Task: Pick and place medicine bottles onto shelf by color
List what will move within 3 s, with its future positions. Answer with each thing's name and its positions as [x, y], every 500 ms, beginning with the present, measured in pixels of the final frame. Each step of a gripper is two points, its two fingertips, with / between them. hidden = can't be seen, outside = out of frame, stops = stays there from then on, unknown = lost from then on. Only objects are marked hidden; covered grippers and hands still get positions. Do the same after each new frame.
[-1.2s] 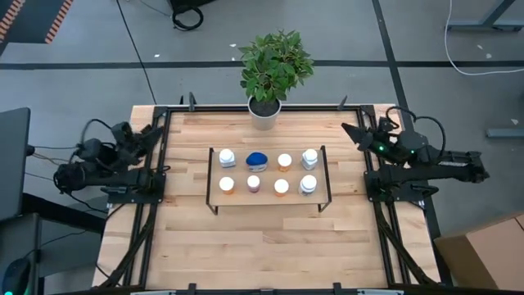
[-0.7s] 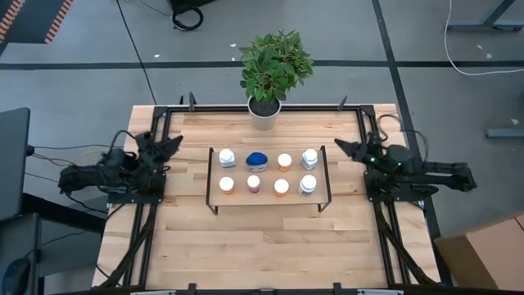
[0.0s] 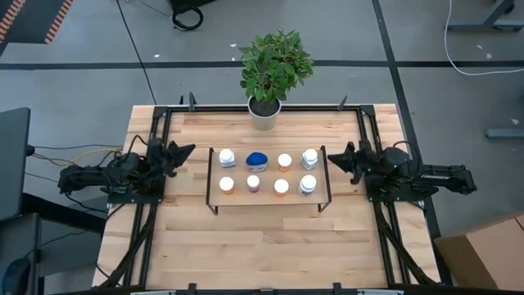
robot's right gripper: [327, 156]/[327, 156] [324, 166]/[324, 166] [326, 163]/[326, 163] [341, 152]/[341, 151] [363, 143]/[363, 143] [382, 135]/[381, 134] [504, 102]/[504, 102]

